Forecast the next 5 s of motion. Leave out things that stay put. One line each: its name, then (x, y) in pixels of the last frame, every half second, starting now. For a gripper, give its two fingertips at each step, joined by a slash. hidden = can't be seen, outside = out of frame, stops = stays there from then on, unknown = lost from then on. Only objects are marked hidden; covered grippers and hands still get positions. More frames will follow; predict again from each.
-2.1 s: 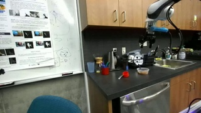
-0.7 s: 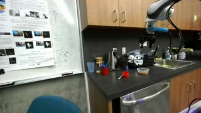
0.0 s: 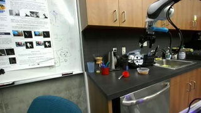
gripper: (149, 49)/(142, 48) (149, 49)/(142, 48) (149, 49)/(142, 48) (149, 49)/(142, 48) (149, 49)/(142, 48) (149, 49)/(142, 48) (149, 49)/(142, 48) (149, 50)/(141, 50) (149, 54)/(141, 54) (151, 59)/(142, 59) (152, 62)/(143, 63)

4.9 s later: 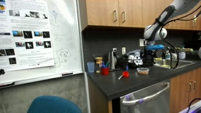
gripper: (152, 61)/(143, 62) (152, 64)/(144, 65) (154, 66)/(145, 67) (154, 67)/(145, 68) (154, 67)/(145, 68) (154, 68)/(145, 68) (152, 70)/(143, 70) (152, 69)/(143, 69) (151, 69)/(142, 69) (149, 68)/(140, 68) (144, 66)/(136, 66)

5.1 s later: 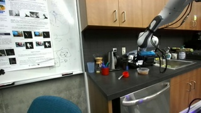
black spoon: (140, 68) (140, 68) (140, 68) (141, 68) (141, 68) (143, 68) (144, 68) (145, 68) stops
gripper: (143, 65)/(135, 66) (140, 65)/(133, 65) (138, 65)/(131, 66) (137, 66)/(131, 67) (139, 67)/(132, 67) (141, 66)/(134, 67) (144, 67)/(137, 67) (147, 68)/(140, 68) (148, 67)/(141, 67) (153, 67)/(145, 68) (155, 67)/(147, 68)

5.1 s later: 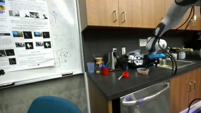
gripper: (156, 67)/(148, 68) (156, 65)/(148, 66) (156, 63)/(148, 64) (156, 63)/(148, 64) (152, 62)/(144, 63) (150, 60)/(144, 62) (156, 59)/(151, 61) (162, 59)/(159, 61) (162, 60)/(159, 61) (162, 60)/(159, 61) (161, 61)/(159, 63)

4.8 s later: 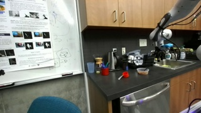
gripper: (162, 60)/(159, 62) (160, 62)/(159, 64) (157, 61)/(159, 63) (153, 60)/(158, 63) (151, 61)/(157, 63) (150, 62)/(156, 64) (149, 62)/(155, 64) (149, 63)/(155, 65) (149, 63)/(155, 66) (147, 65)/(154, 67) (147, 66)/(153, 68)

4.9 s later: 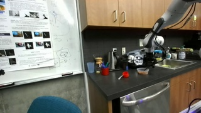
gripper: (147, 66)/(153, 68) (147, 67)/(152, 68) (148, 68)/(150, 69) (148, 68)/(150, 68) (149, 67)/(150, 67) (149, 65)/(151, 66) (150, 63)/(151, 63) (150, 62)/(151, 62) stops

